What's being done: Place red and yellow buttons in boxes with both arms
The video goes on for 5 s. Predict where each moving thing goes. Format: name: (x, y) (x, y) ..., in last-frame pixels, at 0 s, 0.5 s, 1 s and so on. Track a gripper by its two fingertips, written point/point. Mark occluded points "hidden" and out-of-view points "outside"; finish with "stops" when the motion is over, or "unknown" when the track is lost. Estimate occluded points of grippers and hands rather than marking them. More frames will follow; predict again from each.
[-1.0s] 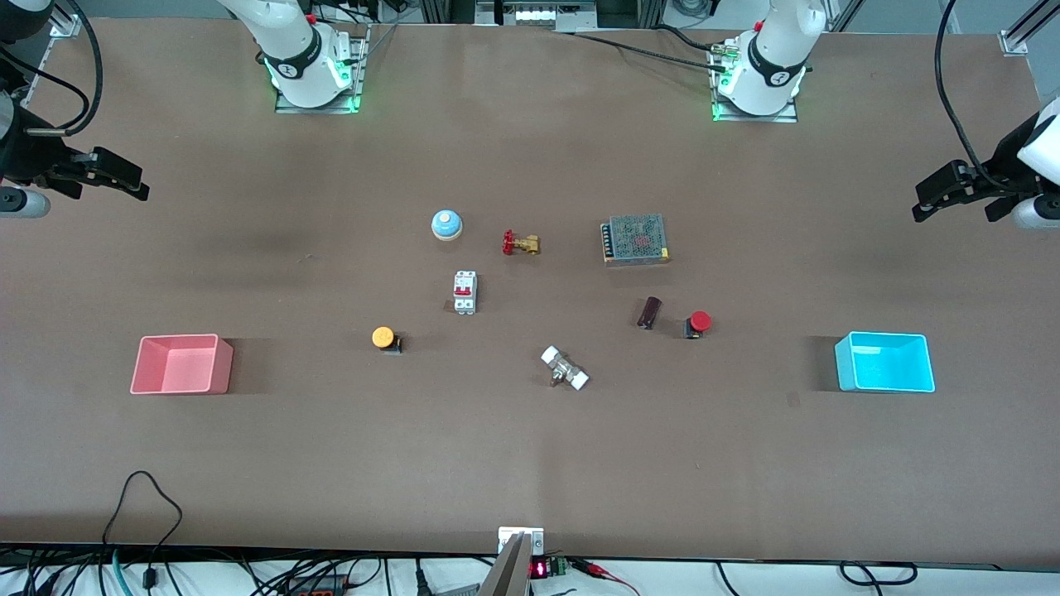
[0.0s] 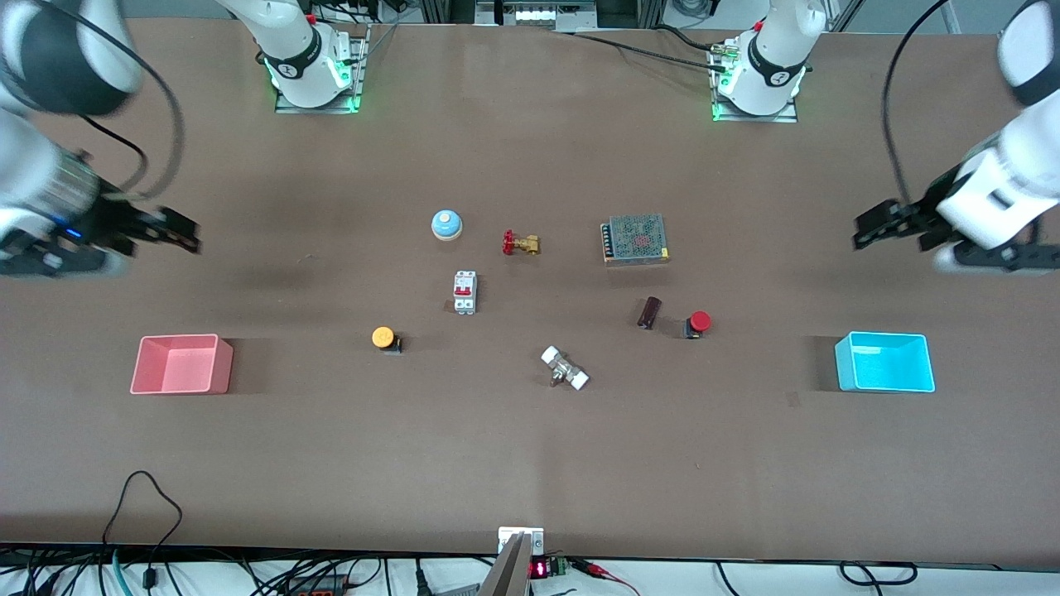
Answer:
yellow push button: (388, 339) (388, 339) (388, 339) (388, 339) (388, 339) (388, 339) (388, 339) (388, 339) (385, 343) (316, 360) (215, 363)
red push button: (697, 324) (697, 324) (697, 324) (697, 324) (697, 324) (707, 328) (741, 339) (795, 352) (870, 357) (892, 355) (886, 353)
robot's left gripper: (855, 245)/(915, 246) (779, 296)/(832, 295) (717, 320)/(764, 318) (680, 324)/(723, 321) (680, 322)/(713, 320) (687, 323)/(705, 322) (710, 340)/(729, 337) (780, 349)/(801, 346) (859, 354)/(880, 353) (885, 347)/(905, 348) (872, 353)/(891, 354)
robot's right gripper: (138, 253)/(197, 251) (248, 299)/(301, 293) (312, 324)/(363, 321) (362, 336)/(408, 333) (358, 338)/(404, 336) (361, 336)/(405, 334) (363, 337)/(404, 336) (372, 338)/(399, 337) (376, 342)/(396, 342) (322, 366)/(343, 368) (215, 358)/(237, 360)

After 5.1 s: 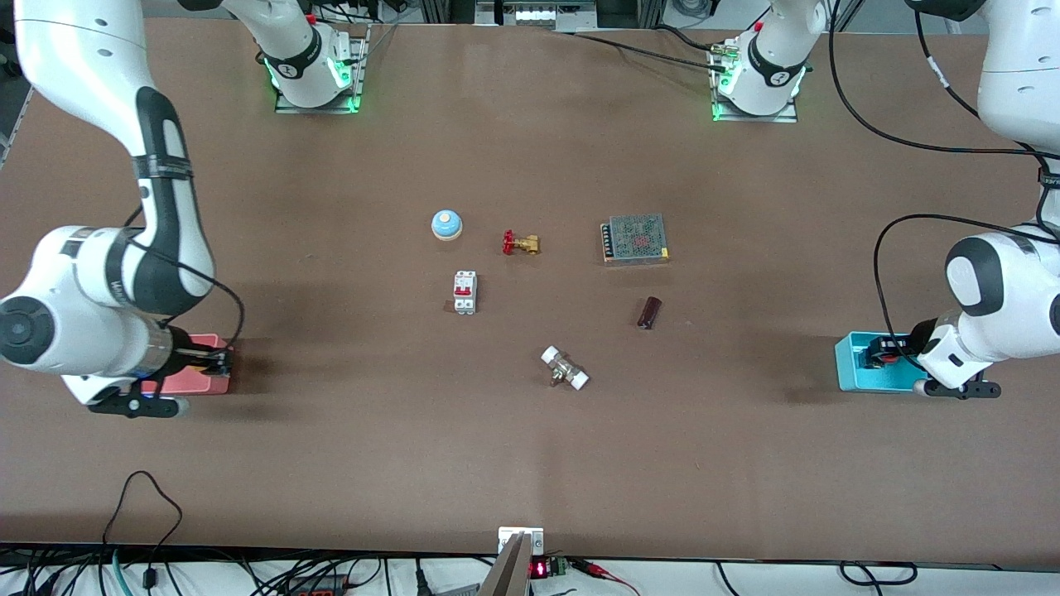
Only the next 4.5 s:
yellow push button: (200, 363) (168, 358) (171, 361) (178, 366) stops
robot's left gripper: (871, 353)/(890, 354) (873, 363)/(906, 364) (860, 371)/(909, 375) (860, 337)/(917, 341) (888, 284)/(953, 287) (901, 258)/(968, 261) (905, 250)/(974, 253) (906, 243)/(975, 246) (920, 240)/(989, 242) (925, 236)/(996, 239)
robot's right gripper: (203, 358)/(226, 360) (163, 353)/(185, 353) (167, 357)/(188, 357) (177, 362)/(198, 362) (181, 365)/(203, 365) (147, 369)/(195, 368) (110, 343)/(166, 341) (149, 283)/(211, 279) (80, 255)/(144, 257) (76, 215)/(139, 216)

